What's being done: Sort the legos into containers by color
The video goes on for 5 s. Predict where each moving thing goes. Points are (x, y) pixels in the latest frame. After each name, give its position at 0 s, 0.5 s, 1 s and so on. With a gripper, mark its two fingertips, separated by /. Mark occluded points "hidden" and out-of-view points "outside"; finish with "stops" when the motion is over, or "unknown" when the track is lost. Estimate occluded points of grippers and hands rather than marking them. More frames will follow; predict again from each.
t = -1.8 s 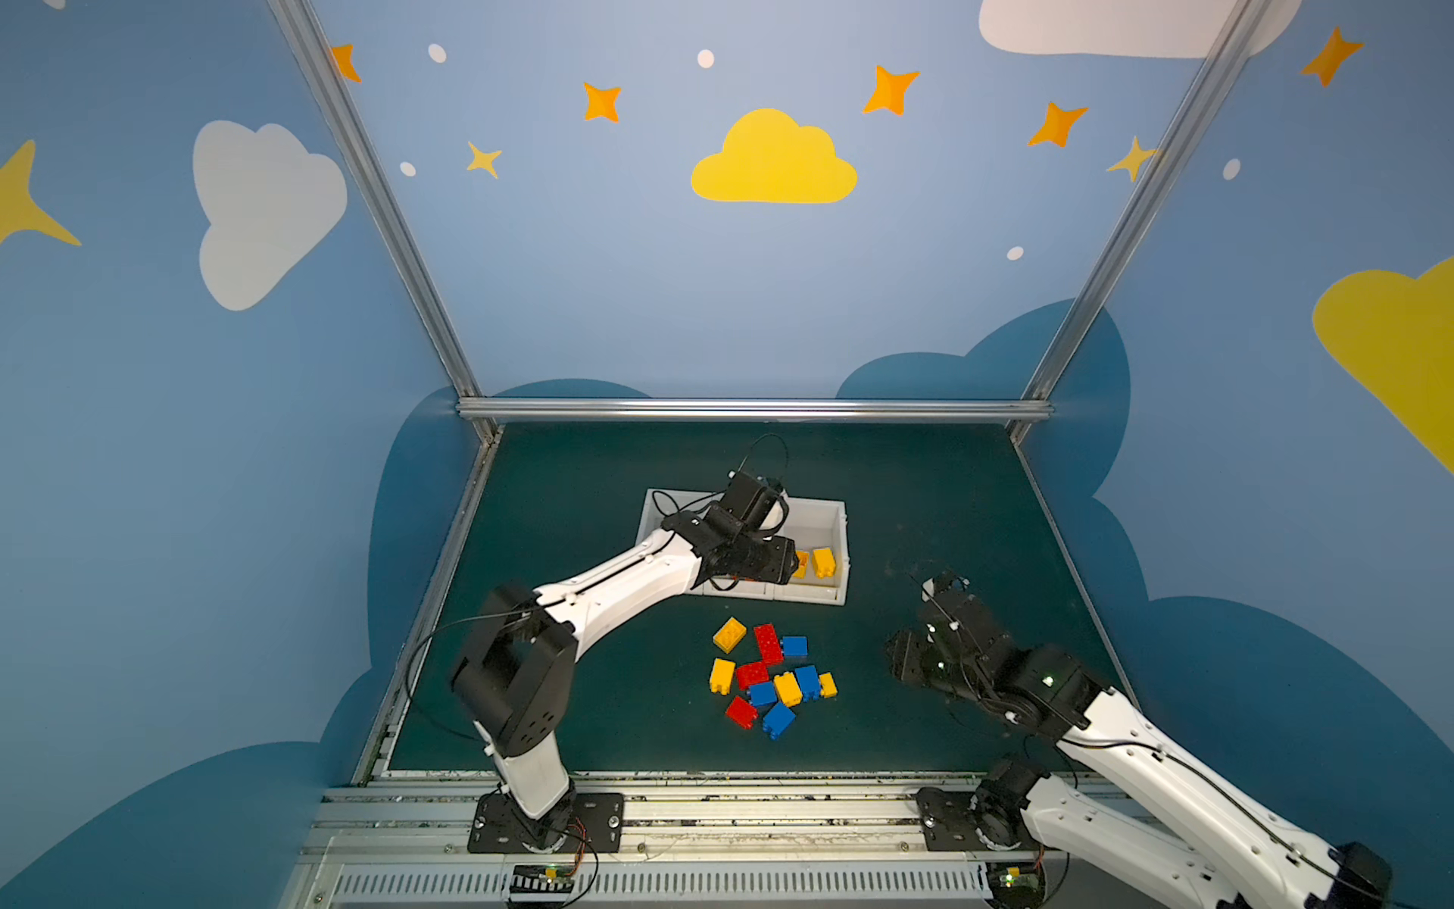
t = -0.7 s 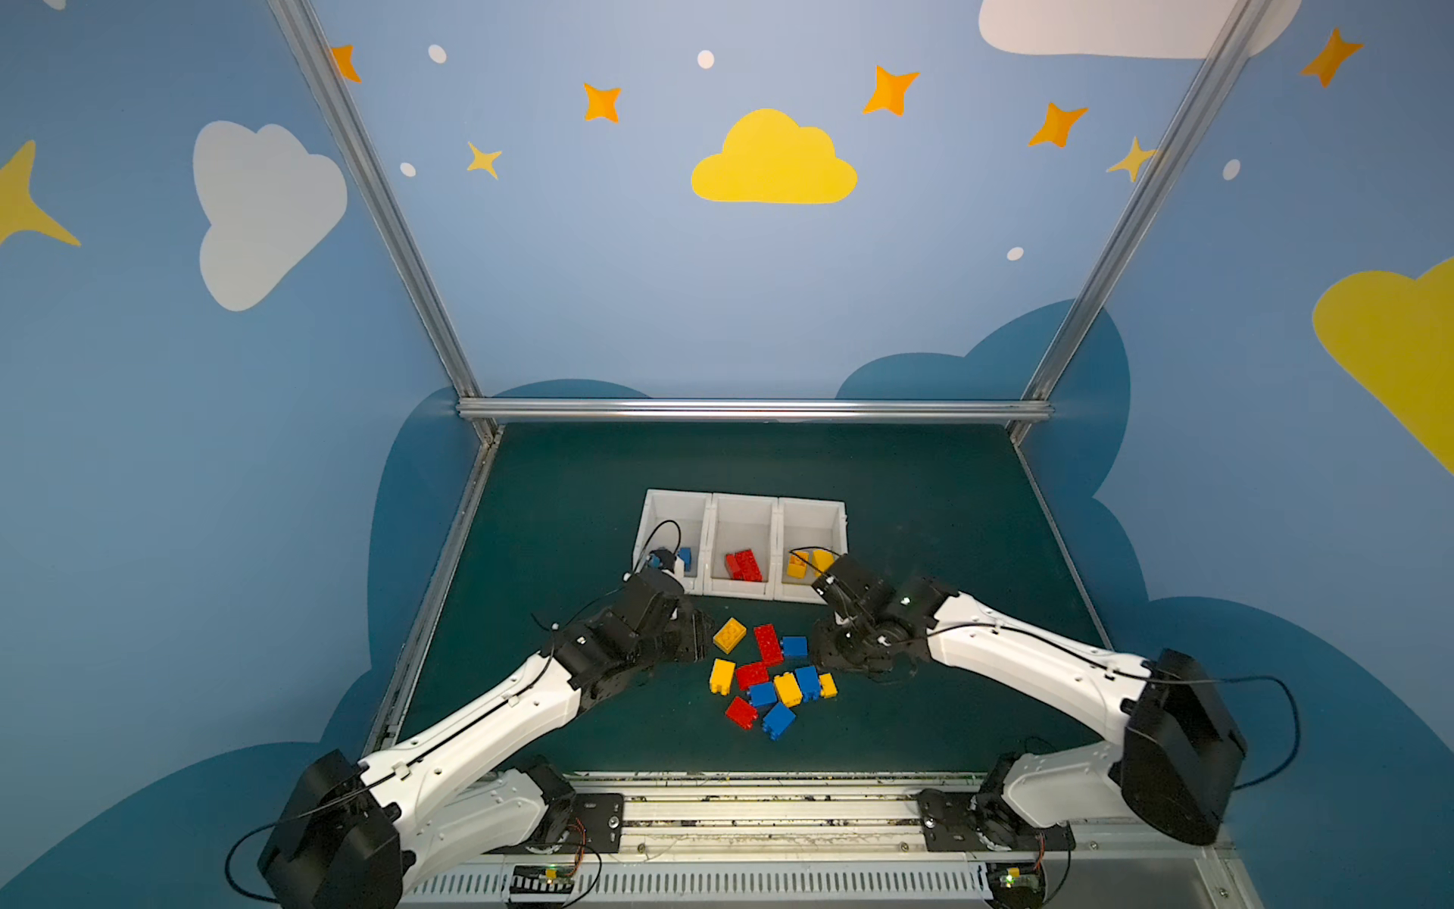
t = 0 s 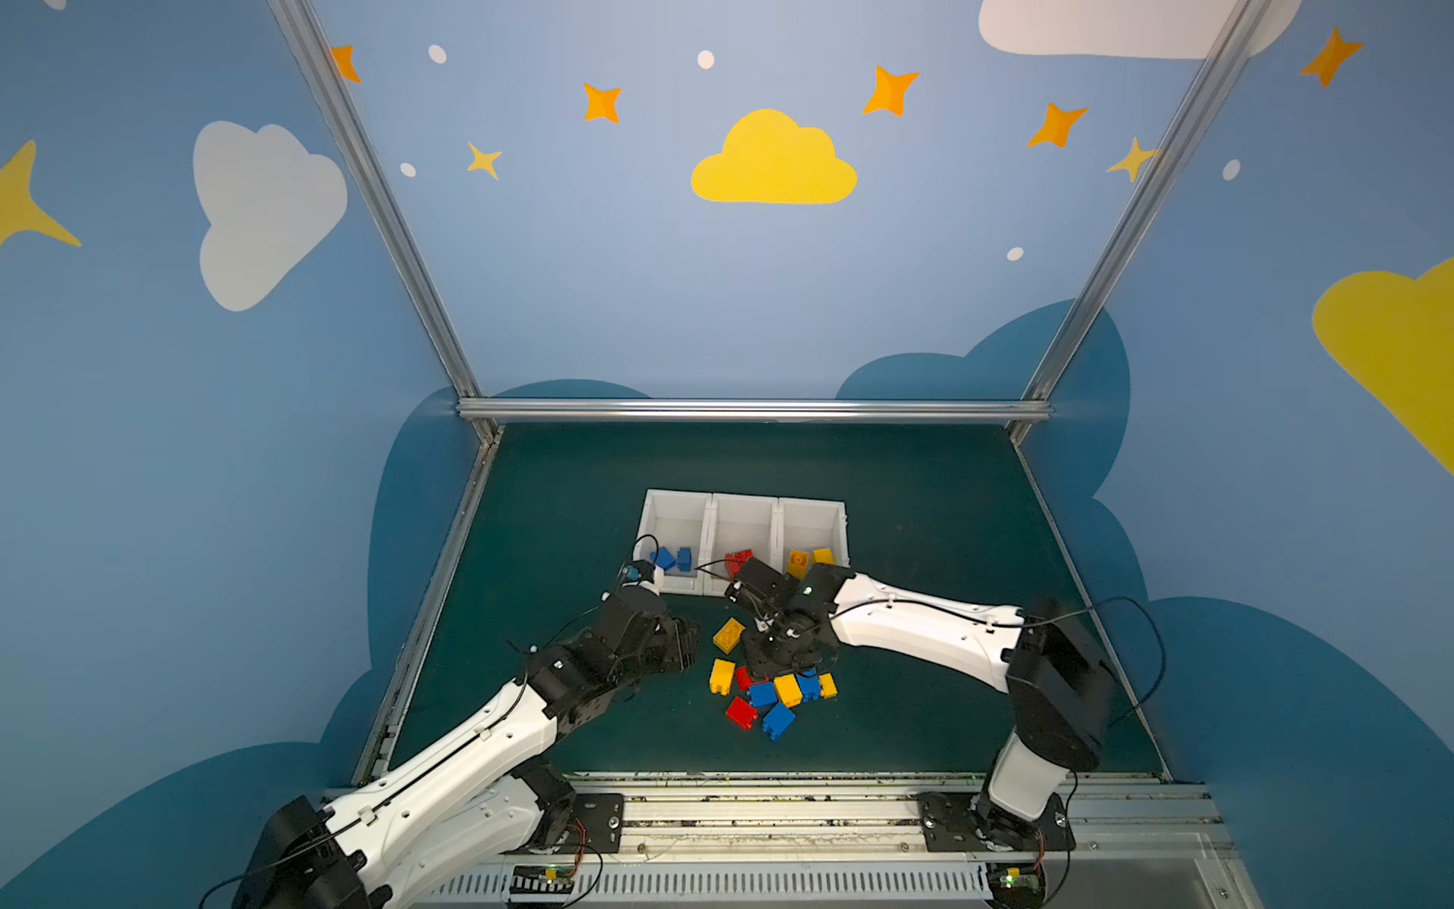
yellow lego brick: (720, 675) (720, 675) (720, 675) (733, 657) (796, 570) (818, 545) stops
left gripper: (693, 632)/(691, 666) (678, 640)/(675, 676) (672, 645)/(668, 682) (673, 645)/(668, 682) (674, 645)/(670, 682) (677, 645)/(672, 682) (681, 647)/(676, 684) (709, 642)/(704, 677) (757, 634)/(752, 668) (783, 628)/(775, 659) (780, 632)/(766, 659)
right gripper: (745, 645)/(761, 675) (706, 667)/(734, 682) (703, 671)/(735, 675) (721, 654)/(744, 657) (785, 564)/(808, 568) (805, 538)/(829, 541) (803, 527)/(833, 533) (835, 548)/(853, 569) (868, 588)/(875, 619) (890, 615)/(895, 649) (899, 621)/(903, 657)

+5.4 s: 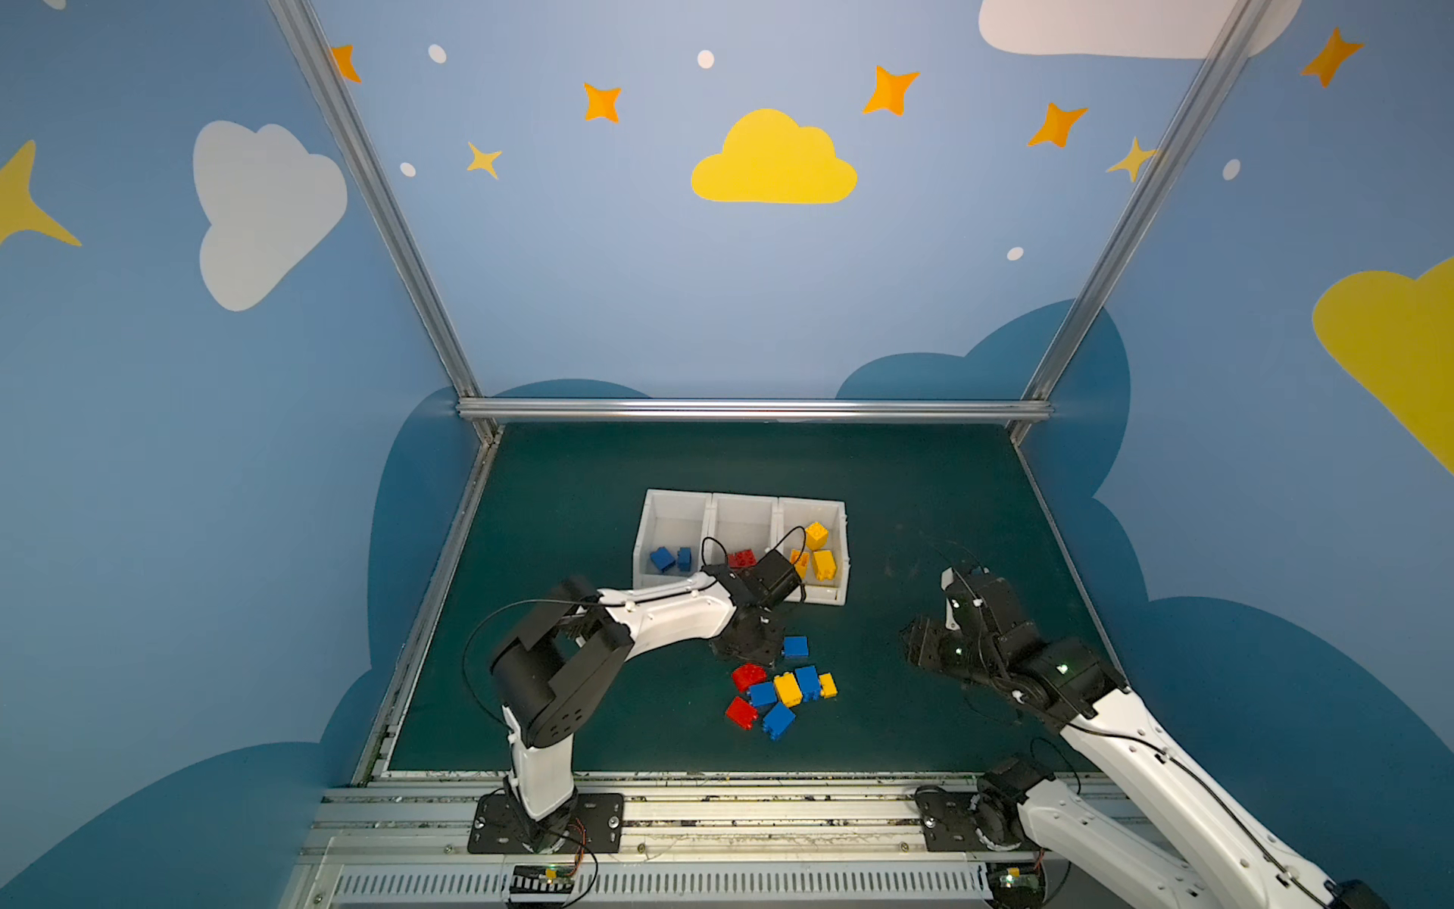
left gripper: (777, 636)/(759, 659) (777, 643)/(754, 654) (777, 643)/(757, 652) (775, 641)/(754, 650) (772, 593)/(752, 602) (755, 551)/(735, 561) (756, 536)/(735, 558) (735, 550)/(723, 579) (704, 589)/(698, 621) (679, 623)/(675, 658) (675, 628)/(670, 665)
right gripper: (906, 627)/(911, 664) (911, 629)/(916, 666) (913, 632)/(918, 668) (916, 639)/(920, 675) (920, 641)/(925, 677) (920, 641)/(925, 677) (911, 639)/(916, 675) (891, 639)/(895, 675) (834, 634)/(844, 664) (784, 633)/(804, 653) (779, 641)/(808, 649)

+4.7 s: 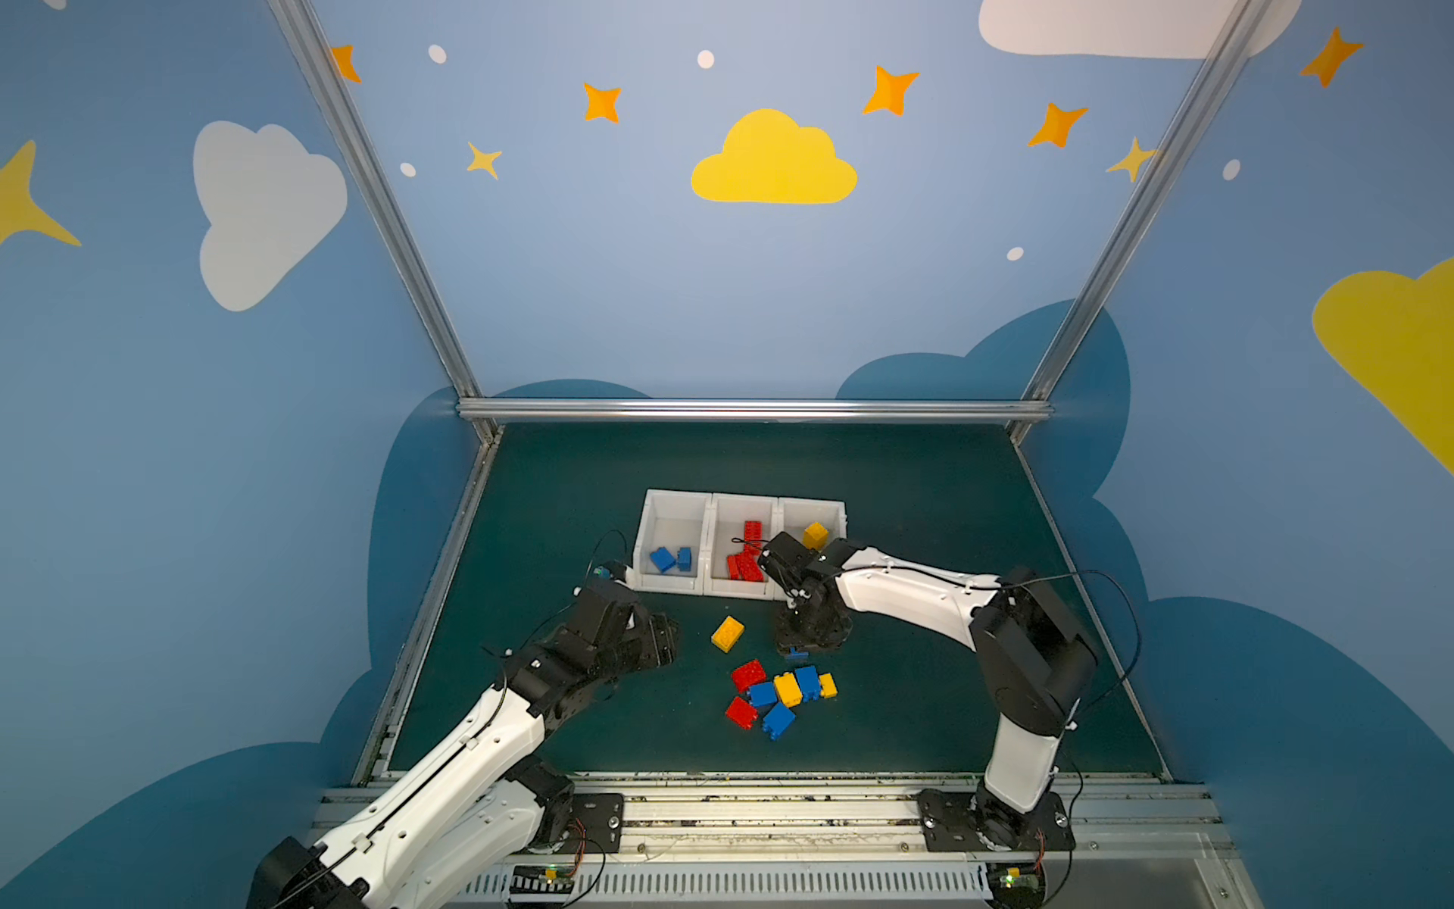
blue lego brick: (793, 648) (793, 648) (791, 645) hidden hidden (682, 539) stops
left gripper: (675, 627)/(670, 664) (675, 629)/(670, 666) (663, 639)/(659, 675) (654, 645)/(652, 682) (653, 649)/(651, 685) (654, 650)/(652, 686) (657, 650)/(654, 686) (678, 650)/(673, 688) (704, 644)/(696, 681) (738, 627)/(726, 656) (744, 628)/(727, 648)
right gripper: (779, 639)/(809, 650) (779, 643)/(807, 648) (754, 612)/(776, 620) (684, 527)/(700, 543) (675, 531)/(691, 547) (668, 527)/(686, 543) (666, 520)/(686, 543) (726, 526)/(741, 554) (787, 542)/(798, 575) (851, 581)/(860, 616) (873, 591)/(882, 629)

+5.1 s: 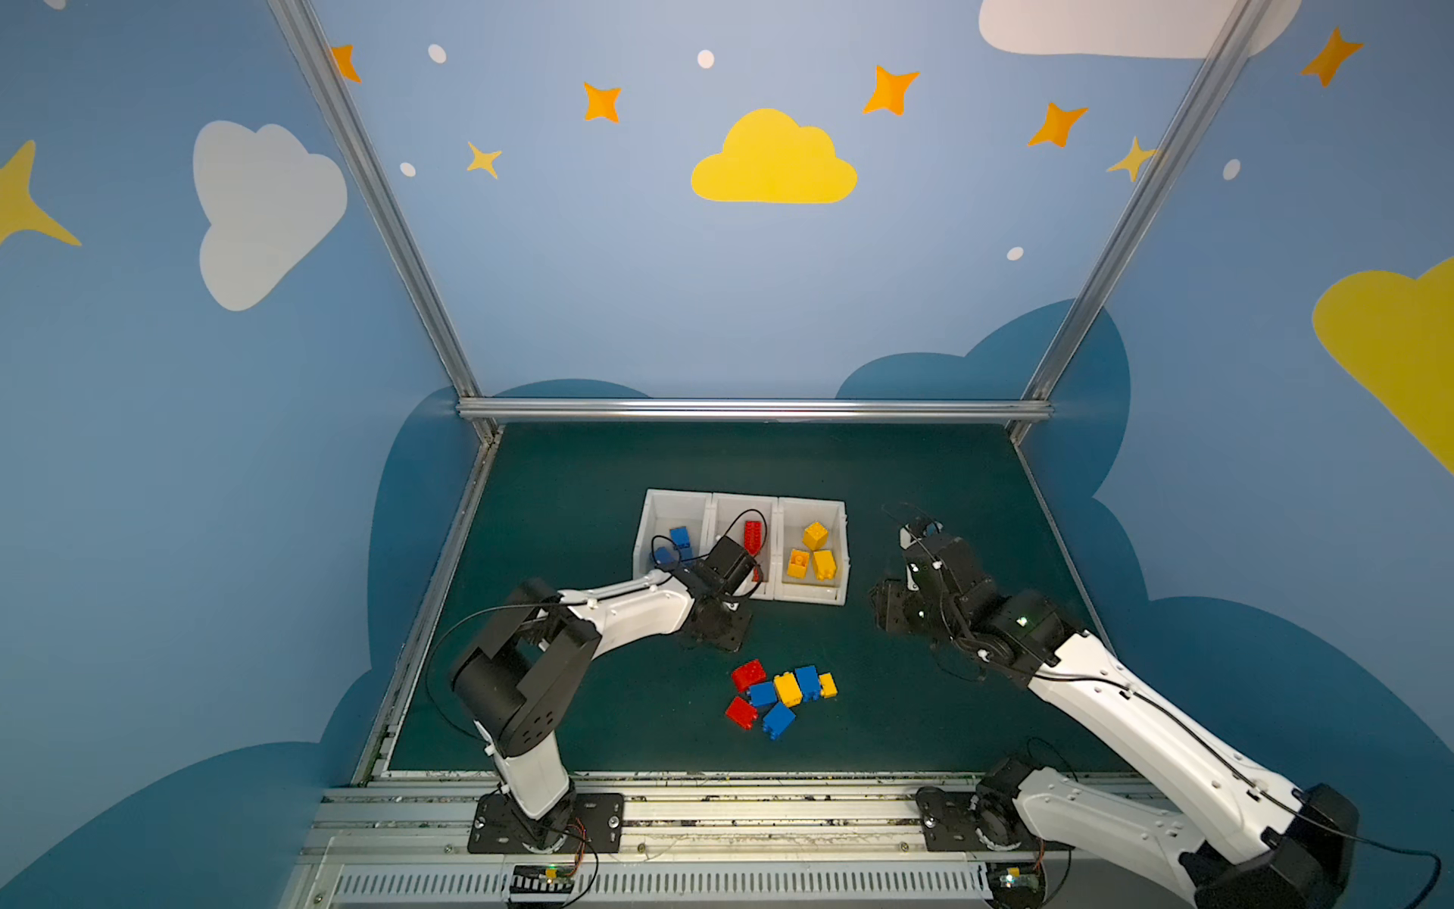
left gripper: (743, 629)/(725, 648) (774, 590)/(756, 604) (805, 550)/(787, 561) (823, 531)/(801, 545) (808, 535)/(791, 556) (779, 549)/(766, 575) (743, 573)/(733, 603) (710, 594)/(702, 629) (700, 599)/(693, 637) stops
right gripper: (875, 591)/(884, 629) (889, 599)/(896, 639) (903, 608)/(908, 648) (907, 613)/(912, 654) (897, 621)/(902, 660) (868, 639)/(874, 676) (834, 657)/(843, 691) (802, 668)/(816, 700) (794, 668)/(820, 681) stops

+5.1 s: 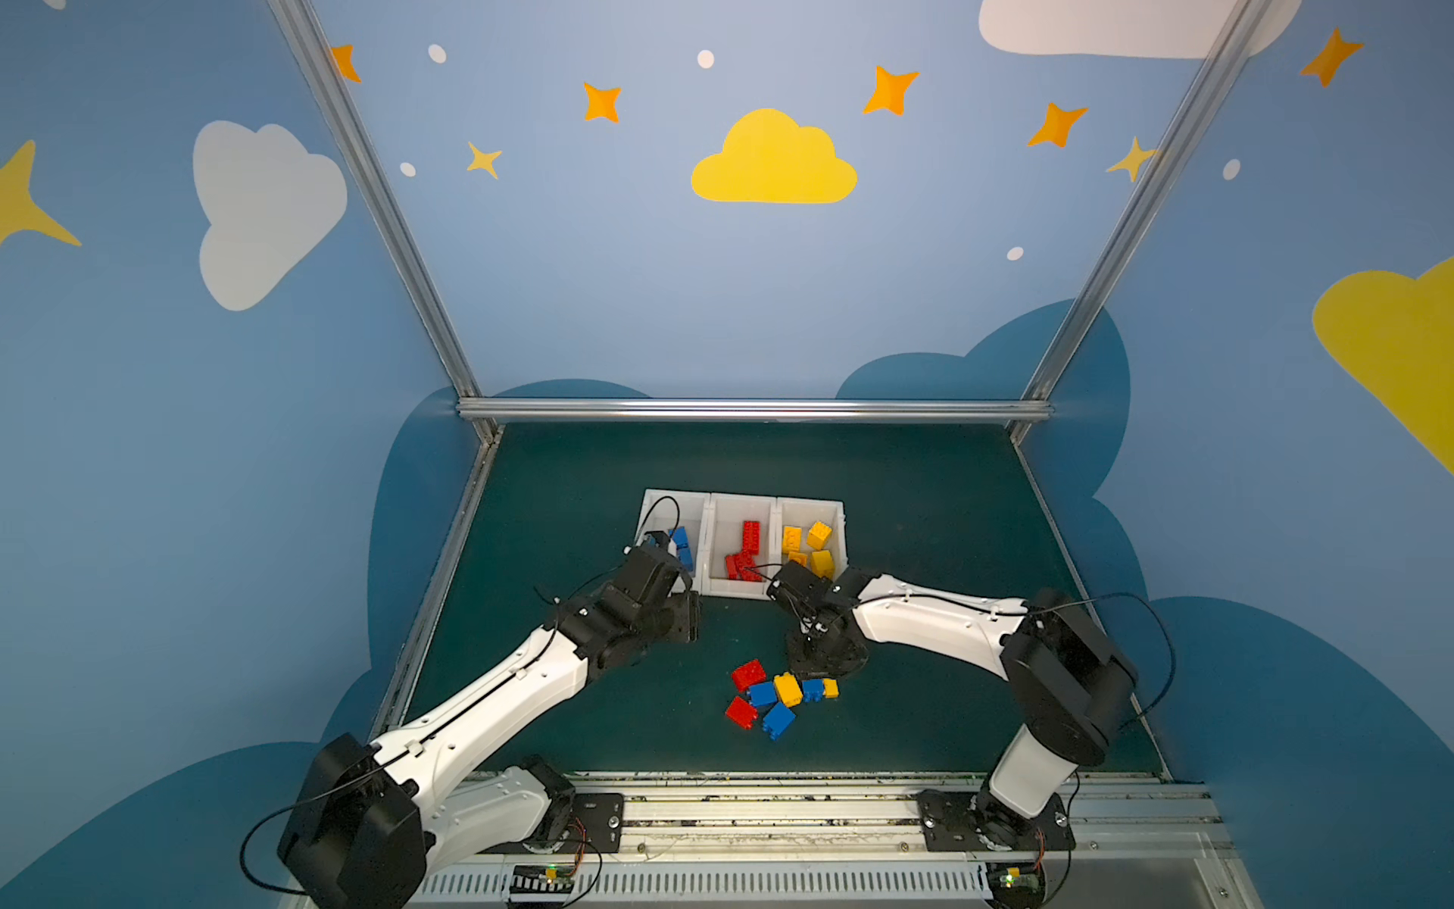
blue lego brick: (811, 686) (760, 604) (710, 542) (672, 543) (657, 557) (657, 557) (657, 557) (657, 557) (657, 557) (657, 557) hidden
left gripper: (697, 600)/(691, 639) (677, 614)/(671, 654) (660, 629)/(655, 669) (659, 641)/(654, 679) (667, 641)/(662, 680) (706, 644)/(696, 684) (759, 662)/(739, 691) (765, 668)/(745, 693) (761, 670)/(742, 688) (756, 656)/(737, 669) (752, 567)/(734, 579)
right gripper: (797, 675)/(822, 677) (746, 592)/(770, 599) (697, 528)/(720, 538) (667, 516)/(688, 531) (679, 508)/(694, 530) (779, 533)/(790, 565) (844, 580)/(853, 612) (863, 591)/(870, 627) stops

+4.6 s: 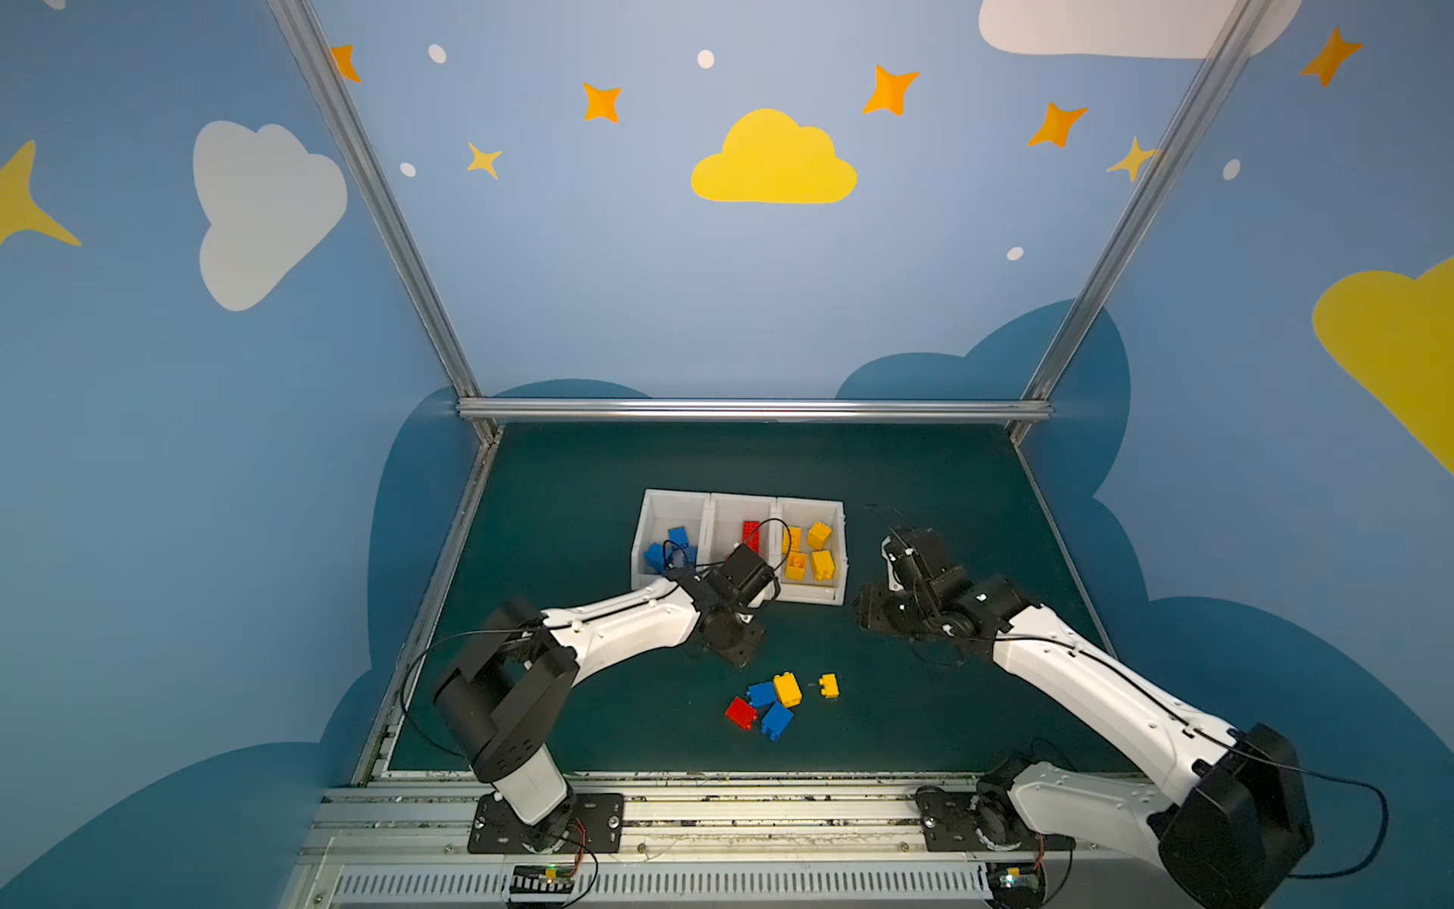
yellow lego brick: (788, 689) (788, 689) (788, 689) (788, 689) (788, 689) (788, 689) (788, 689) hidden hidden (800, 542) (798, 543)
left gripper: (754, 650)/(736, 664) (752, 554)/(734, 566) (759, 536)/(736, 552) (750, 536)/(733, 559) (734, 548)/(722, 578) (713, 571)/(705, 605) (704, 583)/(698, 618) (699, 593)/(692, 629) (692, 607)/(687, 643) (688, 619)/(684, 655) (701, 631)/(695, 668)
right gripper: (857, 595)/(863, 629) (863, 593)/(870, 629) (863, 593)/(870, 629) (843, 613)/(852, 647) (809, 640)/(822, 669) (773, 673)/(797, 690) (772, 666)/(801, 672) (778, 616)/(803, 621) (783, 560)/(809, 564) (785, 522)/(815, 529) (793, 522)/(821, 537)

